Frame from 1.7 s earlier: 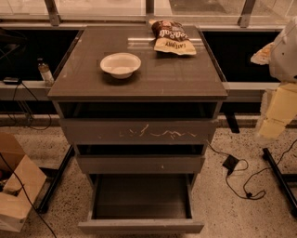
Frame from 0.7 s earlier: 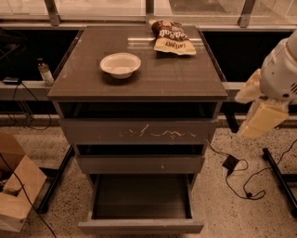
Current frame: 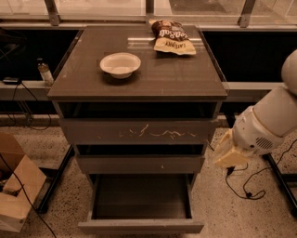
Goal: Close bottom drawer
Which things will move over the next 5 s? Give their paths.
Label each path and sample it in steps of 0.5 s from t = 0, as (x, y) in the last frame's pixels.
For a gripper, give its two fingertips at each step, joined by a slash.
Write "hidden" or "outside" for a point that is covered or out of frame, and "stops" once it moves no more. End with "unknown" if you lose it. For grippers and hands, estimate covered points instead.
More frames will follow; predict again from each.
robot gripper with yellow fingers: (213, 158)/(215, 164) (211, 159)/(214, 165) (210, 171)/(212, 177) (205, 188)/(206, 193) (193, 202)/(194, 207) (186, 207)/(188, 212) (185, 216)/(187, 221) (182, 226)/(184, 232) (175, 230)/(178, 235) (170, 231)/(172, 236) (168, 231)/(170, 236)

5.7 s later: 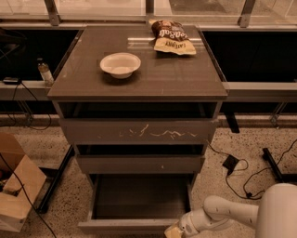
grey wooden drawer: (142, 204) (142, 202) (142, 200) (142, 199) (142, 196) (142, 192) (142, 190) (142, 188) (142, 186) (142, 184) (142, 182)
robot gripper with yellow fingers: (165, 232)/(167, 236) (164, 230)/(166, 235) (163, 228)/(165, 233) (162, 227)/(164, 231) (161, 225)/(163, 229) (159, 220)/(162, 224) (159, 217)/(161, 221) (155, 211)/(157, 215) (153, 207)/(155, 211) (152, 204)/(154, 208) (151, 201)/(154, 205)

